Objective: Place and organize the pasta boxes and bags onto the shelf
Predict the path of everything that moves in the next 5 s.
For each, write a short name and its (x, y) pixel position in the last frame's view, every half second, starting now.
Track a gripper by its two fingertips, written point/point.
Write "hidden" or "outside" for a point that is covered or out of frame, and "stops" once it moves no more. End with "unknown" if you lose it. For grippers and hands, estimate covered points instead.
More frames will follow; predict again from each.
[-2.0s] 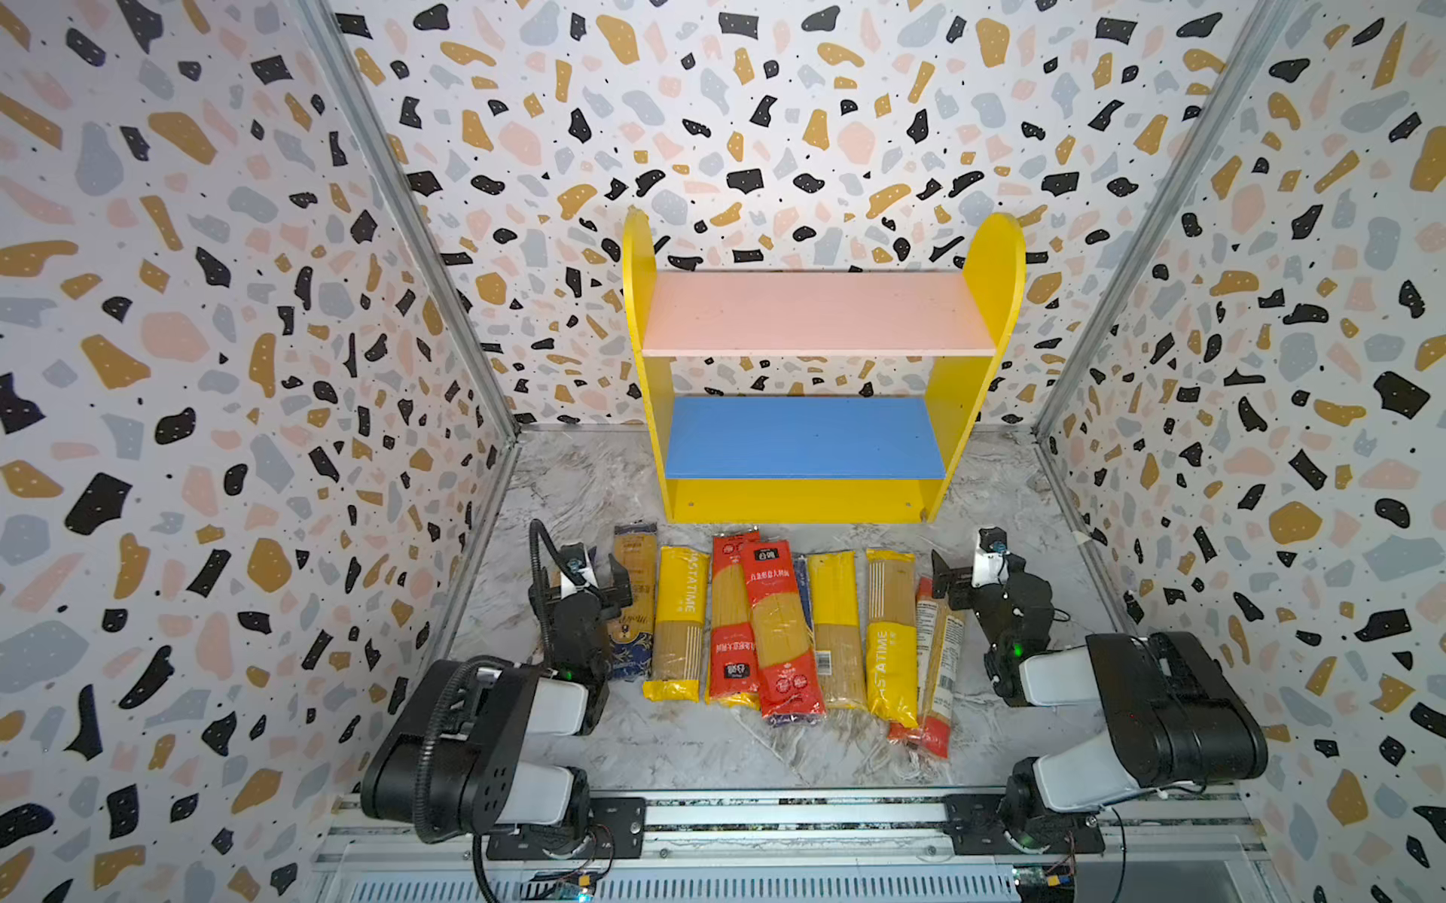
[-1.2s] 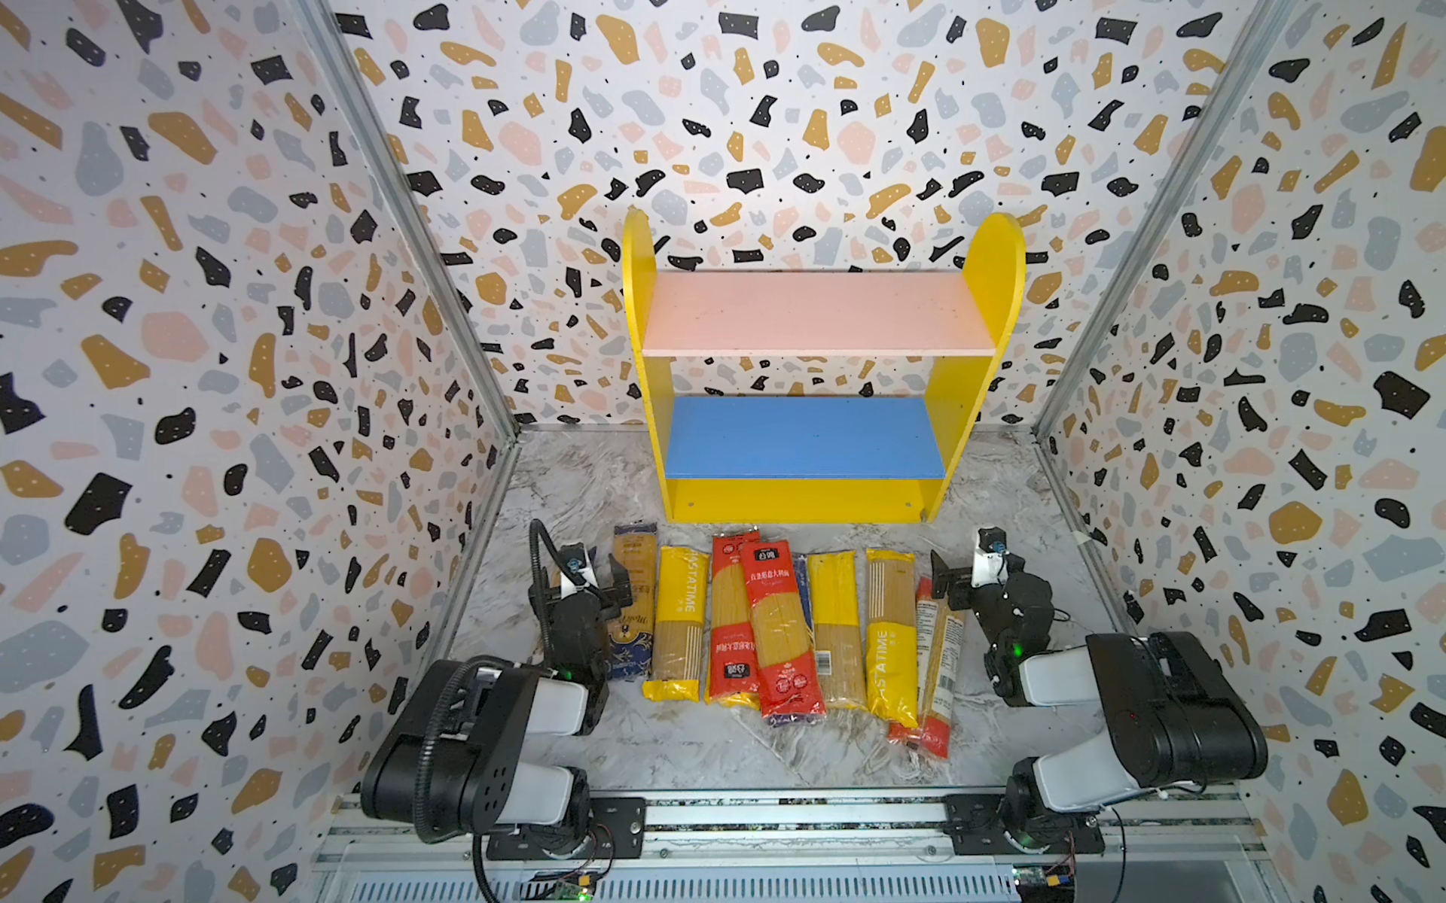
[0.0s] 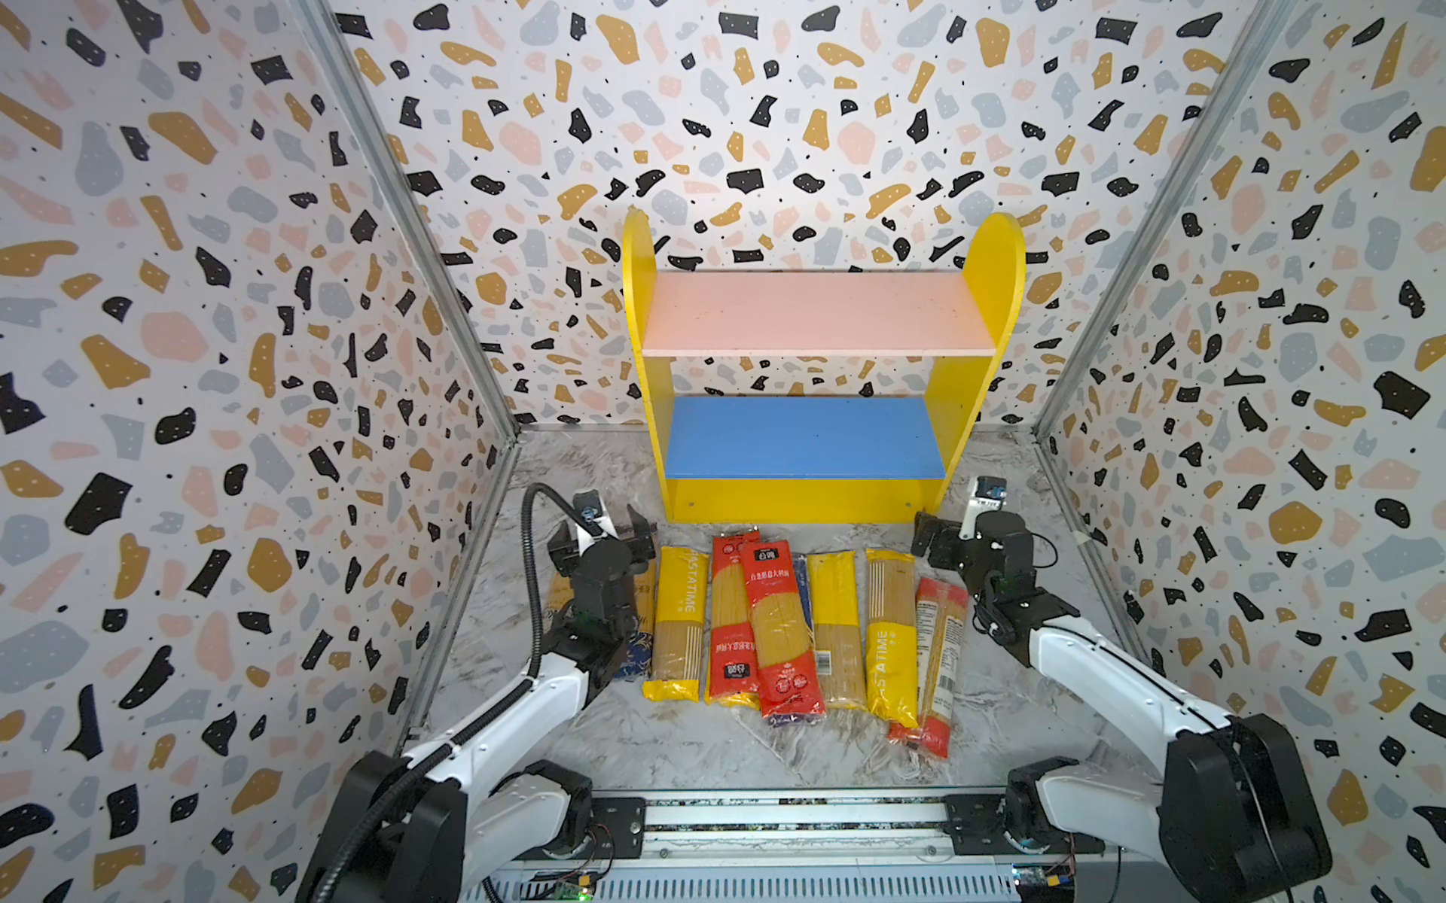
red spaghetti bag with black logo: (780, 628) (780, 628) (780, 628) (780, 628) (783, 624) (799, 618) (820, 572) (847, 474) (873, 367) (917, 246) (956, 219)
robot's left gripper: (568, 523)/(627, 509) (609, 553)/(672, 543) (599, 563)/(667, 554) (598, 568)/(666, 559) (597, 566)/(666, 558) (602, 562)/(670, 554) (617, 542)/(686, 536) (625, 529)/(694, 527) (636, 519)/(704, 519) (655, 514)/(721, 516) (665, 513)/(731, 516)
robot's right gripper: (916, 516)/(972, 525) (807, 610)/(861, 594) (770, 658)/(824, 635) (753, 656)/(802, 635) (767, 644)/(789, 636) (792, 650)/(811, 643) (815, 591)/(834, 584) (843, 508)/(863, 502) (870, 408)/(893, 401) (914, 273)/(938, 267) (953, 252)/(977, 246)

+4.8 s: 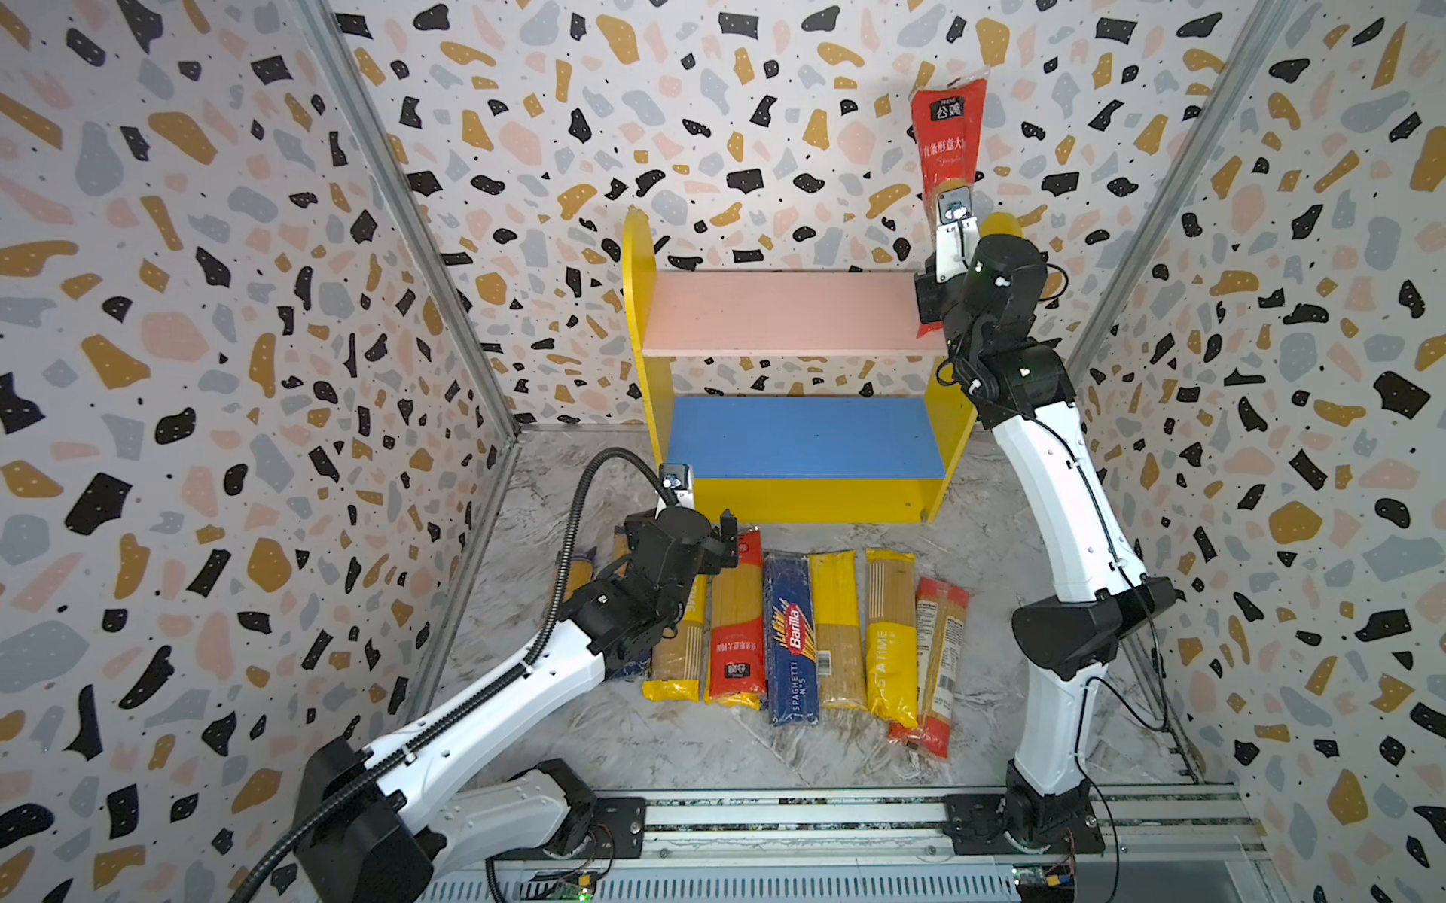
red spaghetti bag with black logo: (949, 210) (972, 237) (966, 243) (954, 293) (951, 305) stops
robot's left gripper: (661, 512)/(727, 514) (669, 513)/(734, 516) (669, 512)/(734, 515) (667, 511)/(732, 513) (662, 509)/(728, 511) (649, 529)/(715, 528) (631, 553)/(697, 550) (616, 566)/(683, 564) (609, 578)/(676, 577) (614, 578)/(681, 581) (628, 549)/(696, 555)
robot's right gripper: (941, 245)/(965, 239) (961, 271)/(984, 265) (957, 278)/(980, 271) (951, 280)/(996, 269) (952, 273)/(1012, 261) (856, 369)/(924, 348) (828, 566)/(891, 546) (789, 649)/(846, 633) (768, 681)/(825, 666) (767, 678)/(801, 670) (779, 674)/(807, 668)

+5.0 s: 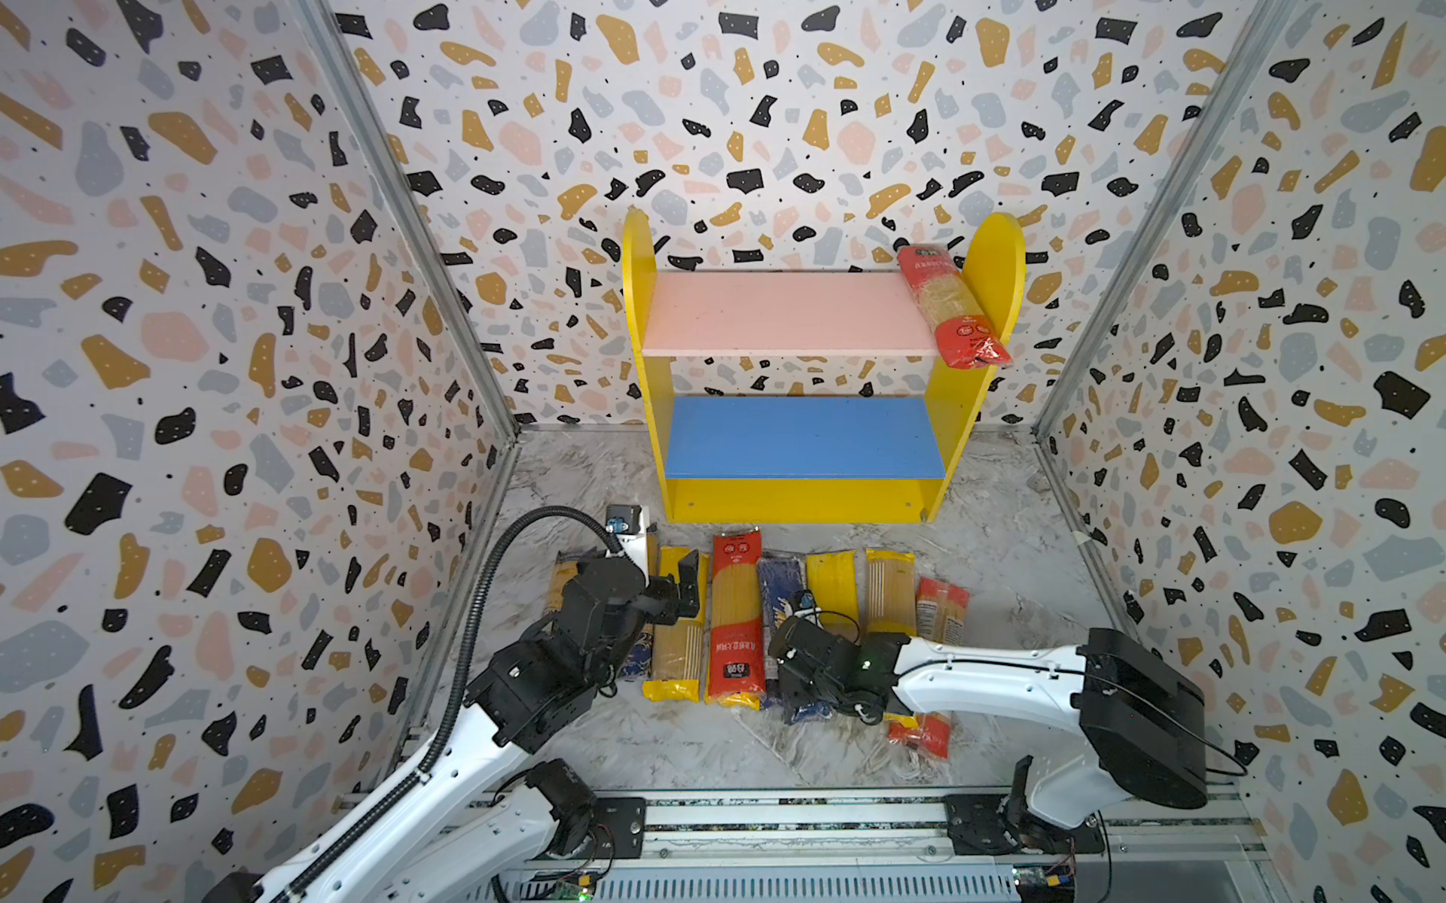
blue Barilla spaghetti bag: (793, 637) (816, 631) (820, 603) (824, 575) (834, 528) (869, 404) (900, 306) (917, 262) (909, 276) (903, 306) (901, 316)
robot's left gripper: (628, 549)/(696, 555) (635, 527)/(705, 534) (632, 528)/(701, 533) (637, 521)/(706, 525) (654, 447)/(729, 457) (680, 420)/(755, 433) (706, 419)/(779, 437) (704, 428)/(775, 450) (706, 432)/(777, 456) (682, 426)/(756, 446) (674, 450)/(747, 468)
robot's right gripper: (779, 674)/(807, 668) (813, 664)/(835, 662) (796, 662)/(815, 659) (806, 636)/(818, 637) (833, 578)/(843, 575) (864, 475)/(878, 470) (885, 335)/(909, 329) (902, 308)/(924, 305) (899, 312)/(922, 308) (896, 273)/(949, 266) (898, 289)/(955, 279)

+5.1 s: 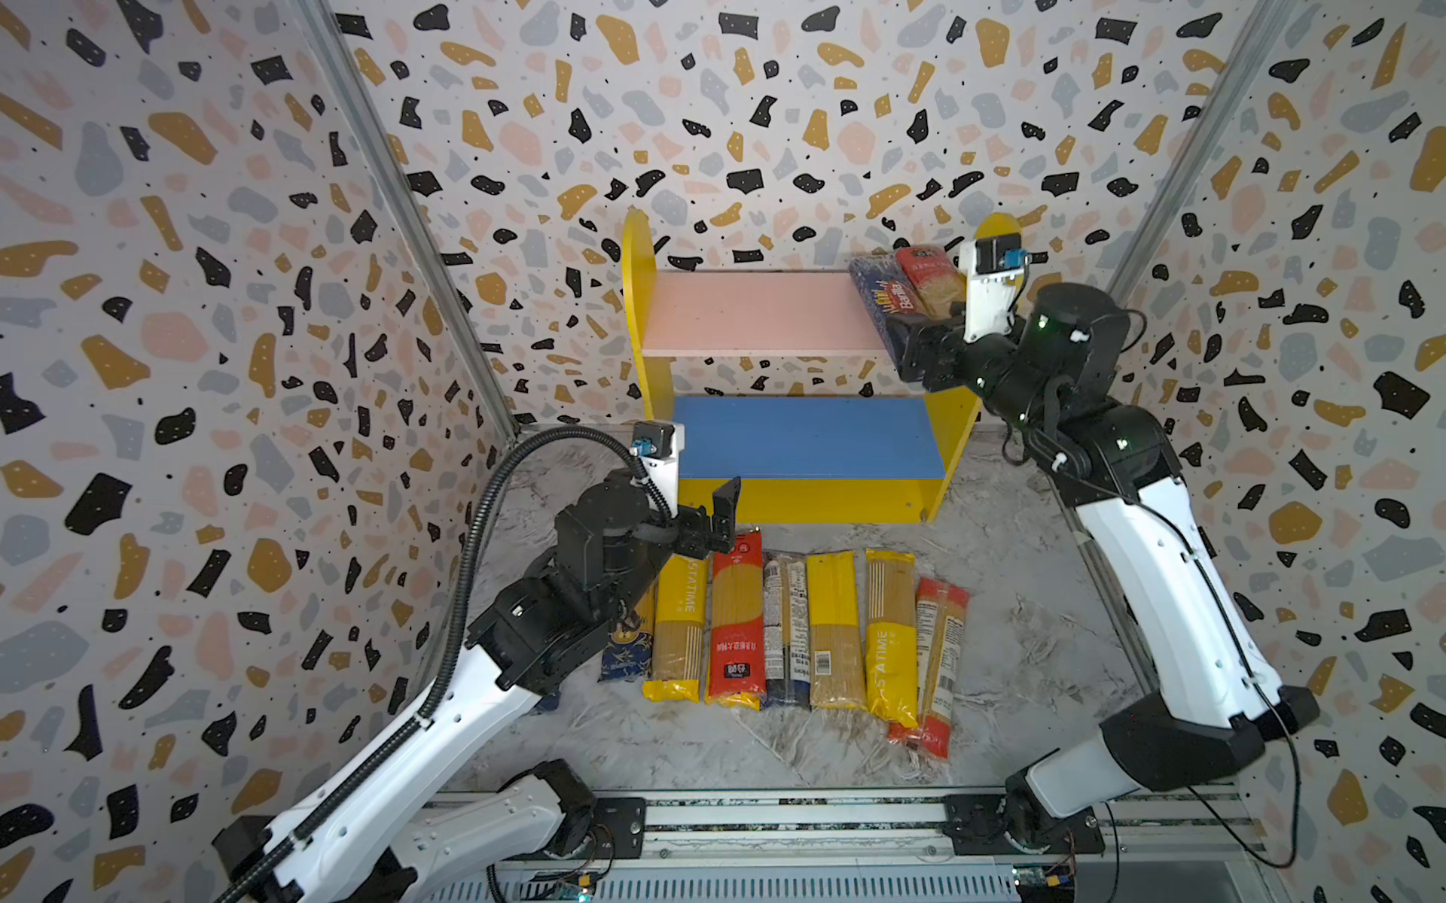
yellow spaghetti bag: (890, 637) (890, 637) (890, 637) (890, 637) (888, 635) (879, 628) (888, 634) (868, 616) (864, 562) (868, 484) (843, 365)
robot's left gripper: (666, 464)/(739, 481) (655, 529)/(722, 540) (670, 548)/(733, 554) (716, 567)/(776, 581) (716, 565)/(776, 580) (705, 564)/(765, 578) (695, 564)/(757, 577) (689, 548)/(754, 560) (678, 522)/(747, 541) (661, 505)/(733, 526) (679, 475)/(753, 500)
robot's right gripper: (885, 319)/(946, 306) (831, 524)/(887, 503) (859, 616)/(913, 613) (863, 652)/(915, 654) (857, 656)/(907, 657) (857, 646)/(879, 648) (868, 650)/(885, 654) (856, 631)/(865, 635) (855, 600)/(860, 603) (865, 524)/(868, 523) (836, 411)/(841, 408)

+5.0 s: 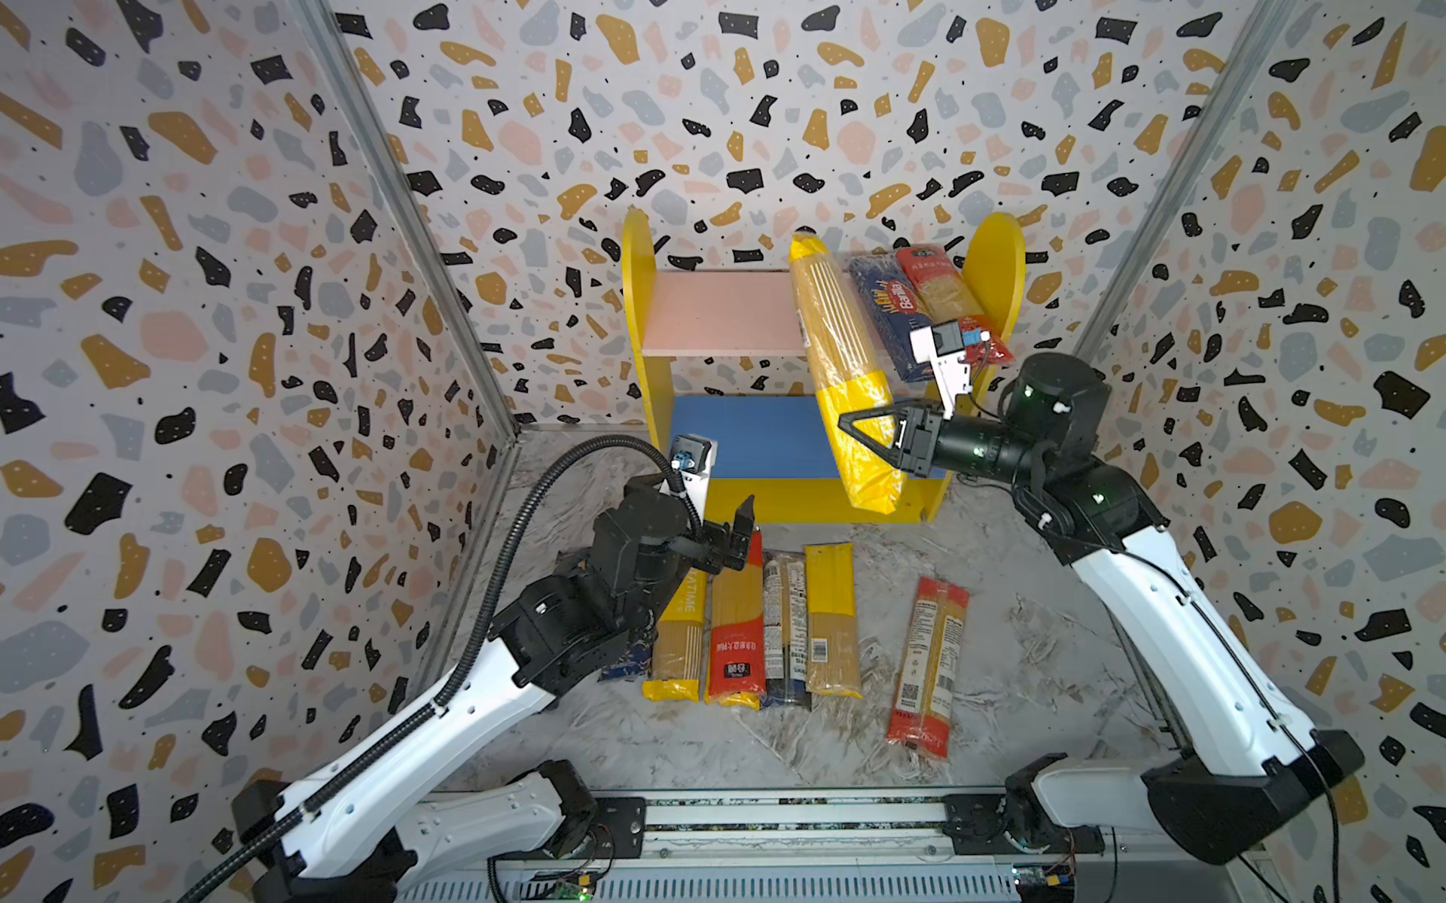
yellow spaghetti bag: (845, 375) (813, 237) (813, 280) (845, 264) (860, 275) (845, 325) stops
robot's left gripper: (678, 476)/(751, 500) (682, 468)/(755, 495) (671, 469)/(745, 495) (668, 469)/(743, 495) (679, 450)/(755, 477) (672, 416)/(754, 440) (654, 435)/(736, 456) (620, 478)/(701, 495) (635, 528)/(708, 543) (685, 587)/(746, 597) (702, 627)/(759, 632)
robot's right gripper: (840, 421)/(845, 418) (807, 291)/(821, 284) (807, 318)/(823, 313) (846, 298)/(862, 295) (850, 297)/(867, 294) (846, 267)/(894, 262) (757, 312)/(808, 292) (768, 372)/(823, 347) (865, 488)/(939, 474) (891, 561)/(960, 560) (883, 575)/(948, 571)

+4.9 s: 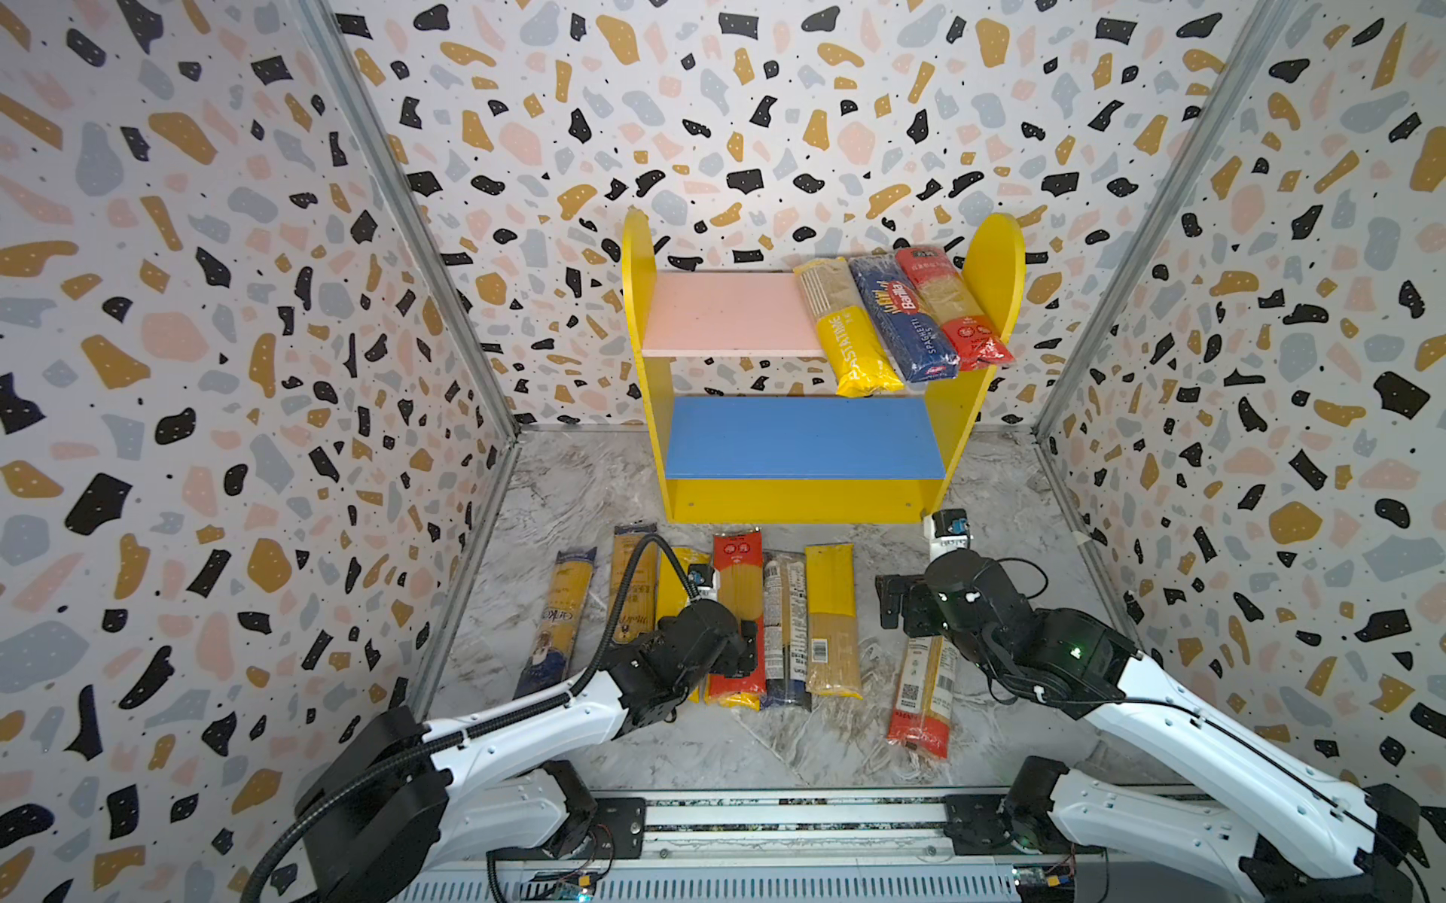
red spaghetti bag: (734, 614) (734, 614) (736, 614) (735, 610) (733, 606) (734, 579) (730, 532) (724, 463) (751, 367) (760, 301) (706, 285)
robot's left gripper: (697, 623)/(754, 628) (705, 637)/(762, 643) (716, 636)/(766, 639) (731, 625)/(745, 626) (719, 635)/(734, 637) (728, 611)/(743, 615) (717, 567)/(733, 572) (698, 516)/(716, 522) (743, 385)/(764, 390) (733, 350)/(751, 356) (696, 328)/(713, 333)
robot's right gripper: (879, 579)/(945, 574) (895, 583)/(958, 579) (895, 592)/(957, 585) (897, 593)/(958, 586) (895, 594)/(956, 586) (882, 598)/(940, 587) (849, 600)/(891, 577) (841, 582)/(879, 553) (839, 553)/(883, 521) (848, 464)/(898, 421) (803, 449)/(855, 410)

